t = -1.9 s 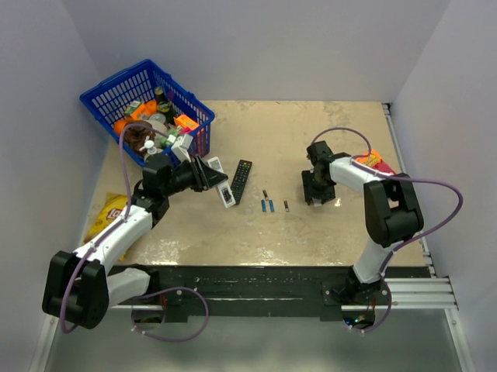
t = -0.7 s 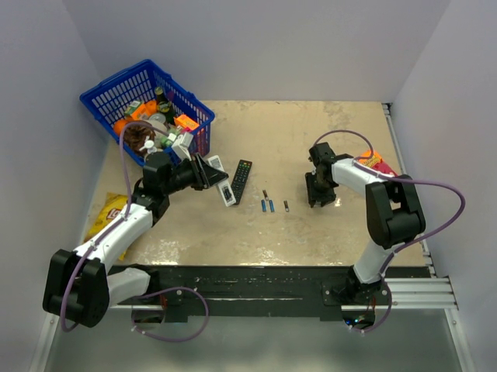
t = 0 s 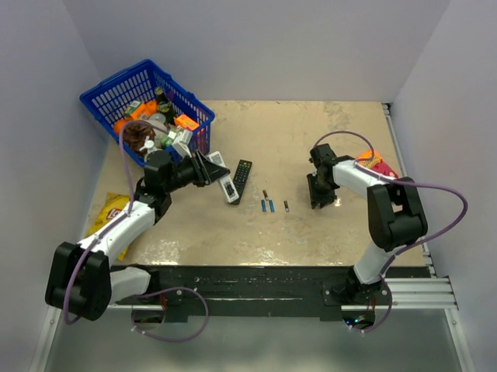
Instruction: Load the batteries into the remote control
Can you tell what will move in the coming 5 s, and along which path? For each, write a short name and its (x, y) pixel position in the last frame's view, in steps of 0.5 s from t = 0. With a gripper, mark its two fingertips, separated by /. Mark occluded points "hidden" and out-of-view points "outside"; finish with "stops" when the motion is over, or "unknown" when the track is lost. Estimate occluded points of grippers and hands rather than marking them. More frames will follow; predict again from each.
white remote control: (224, 177) (230, 176) (238, 177) (239, 177) (233, 177) (225, 182) (222, 185) (221, 186) (222, 185) stops
white battery cover: hidden hidden (253, 178) (254, 181) (264, 166) hidden (266, 167) (268, 168) (270, 174) stops
small black battery: (266, 195) (266, 195) (266, 195) hidden (272, 194) (277, 193) stops
robot's left gripper: (226, 171)/(229, 170) (232, 170)/(234, 169) (239, 171)/(242, 170) (242, 171)/(244, 170) (234, 171)/(237, 170) (225, 175)/(229, 175) (221, 180)/(226, 179) (221, 180)/(225, 180) (223, 179)/(227, 179) stops
robot's right gripper: (314, 207)/(320, 206) (302, 201)/(308, 200) (262, 190)/(268, 187) (255, 197)/(256, 196) (272, 193)/(279, 190) (267, 175)/(279, 170) (259, 160)/(269, 156) (268, 159)/(276, 156) (281, 173)/(289, 171) (276, 170)/(287, 165) (273, 180)/(283, 171)

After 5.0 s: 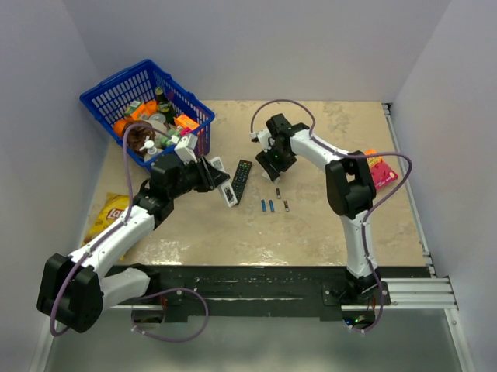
white remote control: (224, 182) (224, 182) (224, 182) (224, 182) (224, 182) (225, 182) (226, 180) (227, 179) (230, 178) (233, 176) (233, 174)
white battery cover: (270, 177) (270, 177) hidden hidden hidden hidden hidden (269, 177) hidden (251, 173) (244, 177)
small black battery: (278, 193) (278, 193) (278, 193) (278, 193) (278, 193) (278, 193) (280, 193) (284, 193) (290, 193) (297, 193) (302, 193)
robot's left gripper: (224, 176)/(228, 176) (225, 176)/(229, 176) (225, 176)/(229, 176) (225, 177)/(229, 176) (225, 177)/(229, 176) (225, 176)/(229, 176) (227, 175)/(231, 174) (226, 172)/(230, 171) (230, 172)/(233, 170) (233, 170)/(236, 169) (235, 167)/(237, 165)
robot's right gripper: (273, 180)/(283, 171) (271, 183)/(279, 174) (271, 185)/(277, 177) (272, 186)/(278, 178) (272, 185)/(278, 179) (272, 182)/(276, 178) (272, 183)/(276, 180) (273, 182)/(277, 179) (270, 177)/(274, 174) (255, 179)/(259, 176) (248, 185)/(252, 182)

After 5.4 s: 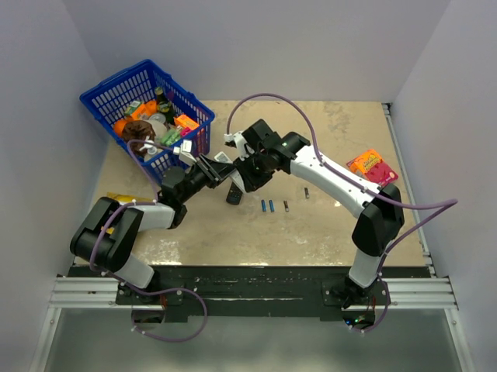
white remote control: (233, 173) (233, 172) (233, 172) (225, 174) (215, 178) (229, 197) (243, 215) (248, 224) stops
white battery cover: (241, 182) (237, 208) (226, 241) (210, 265) (206, 274) stops
robot's left gripper: (235, 167)/(237, 165) (236, 166)/(237, 164) (236, 166)/(237, 164) (228, 167)/(230, 165) (215, 172)/(219, 171) (230, 198)/(233, 198) (251, 217)/(254, 217) (251, 220)/(255, 220) (233, 214)/(249, 217) (203, 227)/(225, 230) (194, 262)/(215, 261)
robot's right gripper: (248, 189)/(252, 186) (249, 188)/(253, 184) (250, 187)/(251, 186) (254, 192)/(262, 186) (255, 203)/(264, 194) (257, 205)/(266, 196) (261, 204)/(271, 195) (267, 197)/(278, 189) (270, 195)/(282, 187) stops

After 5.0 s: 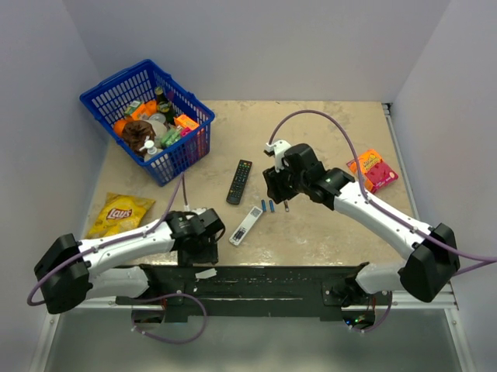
white battery cover: (206, 274) (207, 274) (208, 274) (210, 274) (211, 274) (212, 271) (219, 256) (225, 241) hidden hidden hidden
robot's left gripper: (192, 265)/(213, 263) (190, 272)/(210, 268) (192, 275)/(215, 271) (197, 274)/(222, 270) (200, 276)/(222, 273) (204, 274)/(222, 272) (215, 255)/(234, 253) (220, 237)/(238, 232) (209, 234)/(227, 228) (190, 226)/(207, 218) (185, 224)/(202, 216)
robot's right gripper: (268, 194)/(280, 186) (268, 199)/(279, 192) (269, 200)/(280, 193) (269, 200)/(280, 193) (269, 200)/(280, 193) (269, 200)/(280, 193) (270, 201)/(281, 193) (270, 202)/(281, 194) (263, 218)/(271, 208) (247, 244)/(249, 241) (224, 234)/(226, 231)

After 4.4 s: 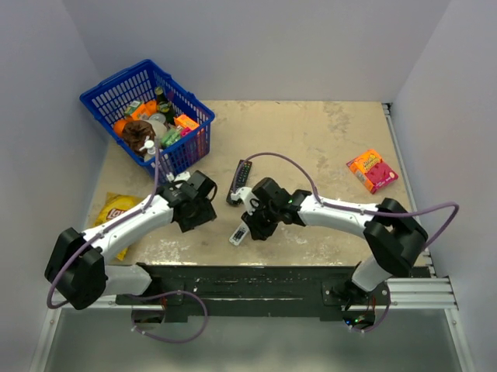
robot's left gripper: (194, 227)/(211, 219) (186, 224)/(202, 216) (188, 219)/(205, 212) (195, 213)/(212, 209) (192, 210)/(210, 206) (198, 210)/(216, 208) (210, 221)/(228, 219) (215, 226)/(233, 225) (220, 227)/(238, 227) stops
robot's right gripper: (252, 238)/(255, 234) (233, 243)/(235, 240) (224, 217)/(229, 211) (250, 238)/(261, 223) (252, 242)/(265, 226) (258, 236)/(271, 220) (257, 217)/(273, 202) (270, 200)/(291, 190) stops

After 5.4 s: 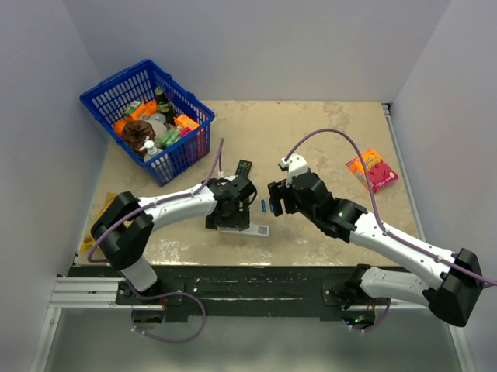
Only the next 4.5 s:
robot's left gripper: (218, 228)/(242, 228) (208, 222)/(229, 216) (208, 228)/(224, 224) (214, 227)/(228, 224) (213, 229)/(227, 227) (213, 231)/(227, 230) (217, 229)/(227, 228) (215, 228)/(229, 227) (218, 223)/(229, 222) (218, 224)/(228, 223)
robot's right gripper: (271, 199)/(292, 189) (263, 211)/(279, 199) (263, 224)/(275, 218) (264, 232)/(274, 228) (262, 232)/(272, 229) (262, 233)/(272, 230) (261, 233)/(272, 230) (262, 230)/(272, 226) (261, 228)/(272, 224) (260, 230)/(269, 228)

